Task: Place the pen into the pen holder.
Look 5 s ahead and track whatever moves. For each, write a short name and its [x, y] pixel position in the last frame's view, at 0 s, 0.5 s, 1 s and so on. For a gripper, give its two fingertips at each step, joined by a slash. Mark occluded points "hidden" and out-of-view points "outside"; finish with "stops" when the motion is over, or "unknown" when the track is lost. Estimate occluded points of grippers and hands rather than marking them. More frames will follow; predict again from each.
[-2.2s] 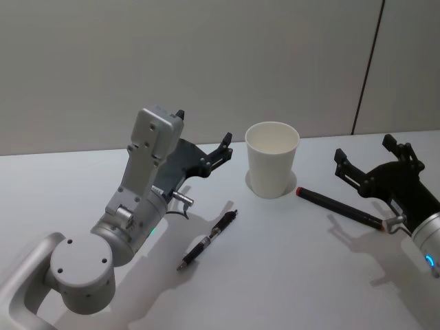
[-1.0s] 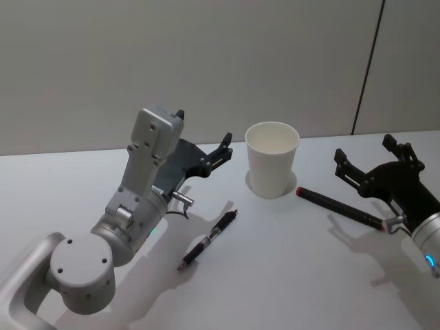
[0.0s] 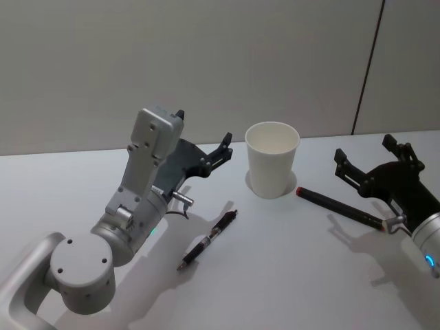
right gripper: [339, 151]/[387, 136] [342, 151]/[390, 136] [355, 158]/[403, 141] [355, 176]/[401, 157] [342, 192]/[384, 173] [332, 210]/[370, 185] [324, 208]/[362, 188] [324, 208]/[354, 191] [327, 207]/[348, 194] [333, 207]/[343, 199] [335, 197]/[346, 190]

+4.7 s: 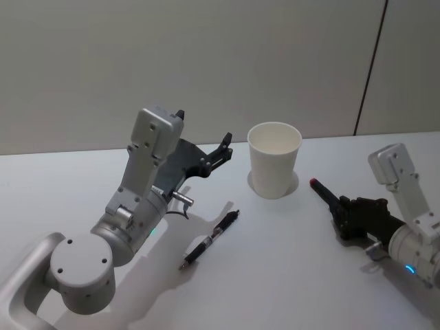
black marker with red ends: [340, 208] [344, 194] [349, 159] [348, 106] [334, 63] [312, 52] [290, 65] [273, 80] [265, 91] [264, 135] [263, 152]
right gripper: [333, 207]/[343, 199] [337, 190]/[347, 184] [343, 157]/[355, 151] [342, 107]/[356, 99] [328, 66]/[343, 55] [306, 56]/[321, 45] [284, 68]/[297, 57] [267, 82]/[279, 72] [259, 94]/[270, 83] [251, 100]/[271, 85] [246, 104]/[280, 80]

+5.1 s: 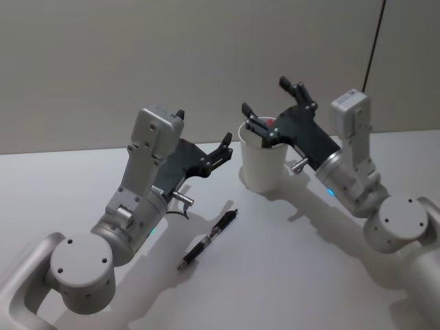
left gripper: [181, 112]/[229, 135] [181, 112]/[229, 135] [181, 112]/[229, 135] [181, 112]/[229, 135] [181, 112]/[229, 135] [181, 112]/[229, 135] [181, 112]/[229, 135] [181, 116]/[228, 140] [180, 138]/[225, 165] [180, 165]/[221, 195] [180, 185]/[221, 214]
right gripper: [245, 105]/[283, 79] [287, 86]/[331, 63] [324, 91]/[371, 74] [345, 115]/[394, 102] [343, 127]/[392, 114] [341, 139]/[389, 125] [339, 151]/[387, 136] stops

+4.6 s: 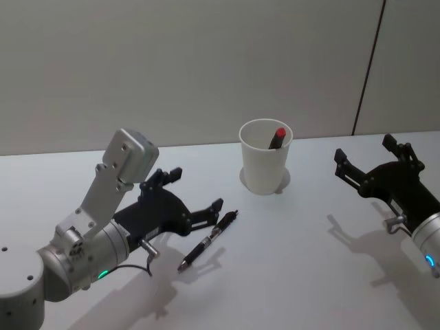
left gripper: [179, 171]/[221, 201] [180, 189]/[220, 218] [181, 208]/[220, 235] [182, 223]/[220, 249] [183, 225]/[221, 251] [184, 227]/[223, 253] [185, 228]/[223, 252] [188, 230]/[223, 252] [191, 230]/[221, 250] [193, 230]/[218, 246] [196, 229]/[214, 240]

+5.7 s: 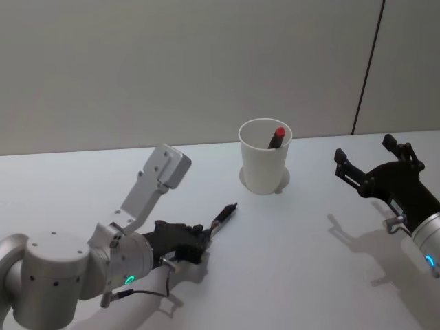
black retractable ballpoint pen: [208, 232] [195, 194] [159, 146] [157, 114] [190, 108] [227, 117] [259, 125] [265, 129] stops
left gripper: [200, 227]/[208, 232] [184, 194]/[193, 197] [148, 148]/[158, 151] [143, 119]/[154, 120] [175, 111]/[187, 113] [212, 119]/[224, 122] [244, 126]/[255, 131] [250, 128]/[261, 133] stops
right gripper: [339, 151]/[387, 136] [339, 151]/[387, 136] [339, 151]/[387, 136] [339, 151]/[387, 136] [339, 151]/[387, 136] [339, 151]/[387, 136] [338, 150]/[386, 136] [335, 147]/[381, 134] [335, 138]/[374, 130] [336, 122]/[365, 123] [321, 109]/[335, 122]

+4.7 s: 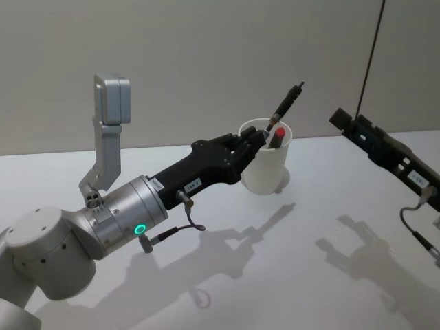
black retractable ballpoint pen: [268, 131] [268, 131] [268, 131] [268, 131] [268, 131] [268, 131] [268, 131] [268, 131] [269, 132] [271, 135] [273, 138]
right gripper: [335, 115]/[360, 119] [311, 105]/[319, 124] [290, 102]/[302, 127] [275, 99]/[290, 124] [267, 98]/[284, 122] [268, 98]/[285, 120] [266, 92]/[281, 114] [270, 93]/[282, 113] [274, 94]/[282, 111] [276, 97]/[283, 109] [279, 99]/[283, 106]

